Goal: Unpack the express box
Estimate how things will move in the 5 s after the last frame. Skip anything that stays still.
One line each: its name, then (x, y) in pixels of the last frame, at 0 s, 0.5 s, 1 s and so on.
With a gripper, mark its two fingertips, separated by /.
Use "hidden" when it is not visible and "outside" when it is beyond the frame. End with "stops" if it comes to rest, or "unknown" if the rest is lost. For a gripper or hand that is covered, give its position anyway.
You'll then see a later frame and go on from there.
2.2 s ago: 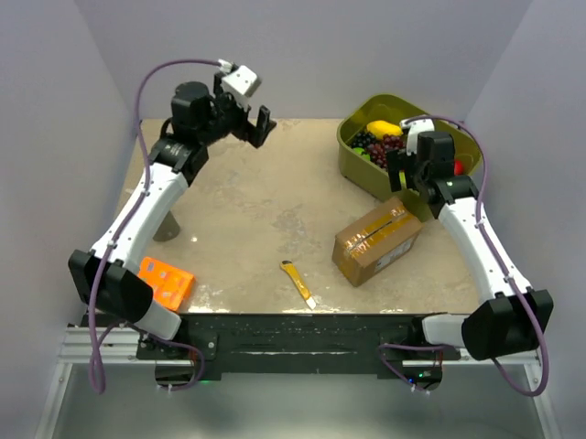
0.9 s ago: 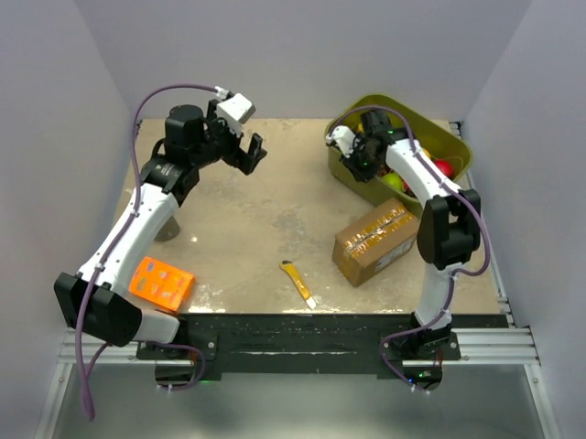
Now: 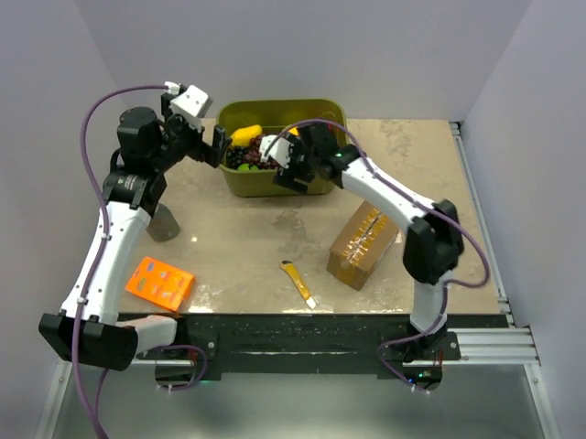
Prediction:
yellow utility knife: (298, 284) (298, 284) (298, 284) (293, 246) (288, 209) (301, 156) (306, 132) (308, 132) (308, 132) (307, 133) (289, 147)
robot's left gripper: (199, 118)/(230, 138) (208, 144)/(236, 162) (203, 160)/(232, 178) (204, 164)/(232, 182) (217, 162)/(243, 175) (264, 153)/(281, 168) (291, 137)/(302, 151) (302, 144)/(308, 152) (312, 149)/(314, 153) (310, 151)/(311, 153) (278, 151)/(279, 154)
robot's right gripper: (288, 184)/(295, 156) (291, 247)/(298, 227) (287, 286)/(297, 270) (292, 281)/(295, 275) (280, 216)/(284, 211) (297, 142)/(303, 141) (304, 126)/(311, 127) (305, 125)/(311, 126) (305, 127)/(311, 128) (299, 130)/(315, 130) (311, 154)/(332, 139)

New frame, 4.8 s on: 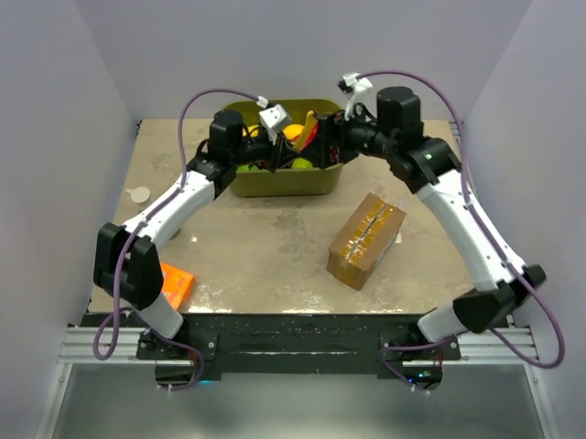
yellow utility knife: (303, 135) (271, 162) (277, 160) (281, 156) (284, 151) (300, 147) (325, 152) (321, 161) (318, 170) (312, 172) (301, 169)
robot's left gripper: (299, 151)/(300, 153) (259, 162)/(260, 164) (260, 147)/(261, 149) (266, 144)/(266, 146) (271, 140)/(272, 142) (273, 153)/(279, 180) (289, 130)/(298, 165) (304, 167)/(307, 190) (305, 176)/(305, 178) (301, 172)/(301, 174) (288, 189)/(288, 191)
robot's right gripper: (301, 152)/(325, 140) (303, 142)/(320, 139) (296, 145)/(301, 153) (297, 152)/(300, 159) (297, 158)/(298, 161) (319, 141)/(319, 141) (338, 165)/(339, 163) (332, 172)/(332, 170) (331, 175)/(331, 173) (327, 173)/(327, 169) (322, 159)/(326, 141)

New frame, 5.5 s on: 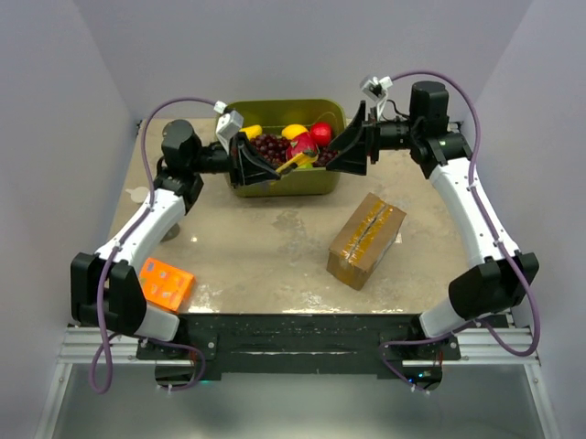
yellow utility knife: (290, 166) (293, 152) (299, 152) (300, 150) (304, 152) (305, 151) (305, 149) (319, 145) (360, 134) (403, 150) hidden
robot's left gripper: (281, 173)/(281, 174) (283, 157)/(283, 158) (289, 158)/(289, 160) (292, 157)/(291, 159) (298, 160)/(298, 162) (299, 160)/(298, 162) (299, 158)/(299, 160) (300, 158)/(300, 159) (287, 144)/(291, 156) (298, 240)/(298, 243) (325, 265)/(325, 265)
robot's right gripper: (327, 165)/(329, 147) (314, 164)/(314, 144) (306, 166)/(307, 149) (301, 166)/(302, 154) (298, 163)/(299, 157) (298, 160)/(298, 156) (298, 158)/(298, 155) (297, 155)/(297, 154) (328, 135)/(330, 133) (401, 155)/(405, 154) (404, 174)/(408, 172)

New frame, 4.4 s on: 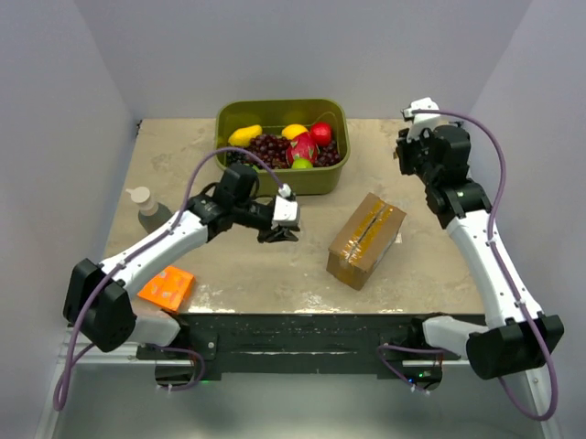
taped cardboard box: (366, 241) (366, 241) (363, 236) (354, 247) (352, 241) (350, 234) (337, 235) (331, 235) stops
yellow utility knife: (403, 150) hidden (397, 198) (396, 206) (396, 213) (396, 220) (388, 220) (389, 183) (350, 154) (336, 160) (335, 174)
robot's left gripper: (299, 230)/(298, 238) (320, 264)/(320, 264) (316, 231)/(316, 231) (294, 196)/(295, 203) (307, 256)/(307, 256) (309, 222)/(309, 222) (292, 224)/(290, 237) (268, 209)/(272, 238) (283, 184)/(288, 212) (290, 173)/(291, 184) (298, 175)/(299, 188)
robot's right gripper: (399, 148)/(403, 146) (404, 171)/(407, 170) (394, 193)/(398, 192) (391, 204)/(394, 204) (392, 217)/(396, 216) (392, 222)/(395, 221) (380, 226)/(383, 225) (395, 172)/(399, 170) (336, 150)/(338, 146) (334, 161)/(335, 157) (325, 178)/(325, 174)

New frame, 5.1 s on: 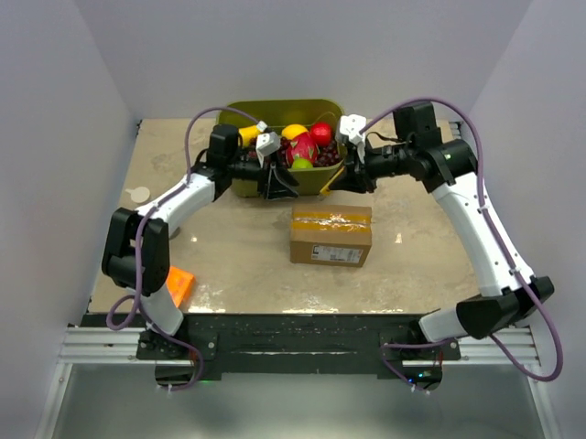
yellow utility knife: (335, 178) (337, 184) (315, 199) (304, 201) (304, 201) (302, 201) (301, 203) (304, 203) (309, 203) (314, 203) (326, 204)
robot's left gripper: (299, 185)/(299, 194) (309, 193)/(311, 204) (306, 199)/(307, 207) (307, 204)/(309, 209) stops
robot's right gripper: (329, 184)/(330, 180) (333, 190)/(334, 186) (310, 207)/(310, 203) (301, 207)/(301, 203) (301, 205)/(302, 201) (299, 207)/(299, 204) (297, 205)/(298, 202) (298, 209)/(299, 206) (305, 208)/(306, 205) (313, 207)/(313, 204) (319, 208)/(320, 205)

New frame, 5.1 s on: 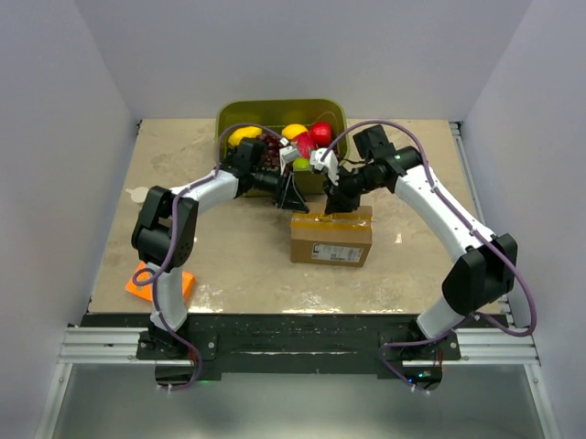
taped cardboard box: (331, 235) (331, 235) (336, 234) (347, 232) (354, 231) stops
yellow utility knife: (330, 204) (343, 205) (352, 205) (364, 205) (371, 205) stops
robot's left gripper: (307, 206)/(308, 210) (307, 205)/(308, 210) (308, 206)/(309, 210) (304, 199)/(306, 211) (325, 193)/(326, 223) (345, 205)/(343, 236) (328, 204)/(323, 233) (328, 204)/(321, 234) (343, 186)/(343, 215) (348, 200)/(347, 227) (349, 200)/(347, 228)
robot's right gripper: (326, 210)/(327, 207) (341, 210)/(341, 206) (352, 209)/(352, 206) (362, 211)/(363, 208) (367, 209)/(368, 206) stops

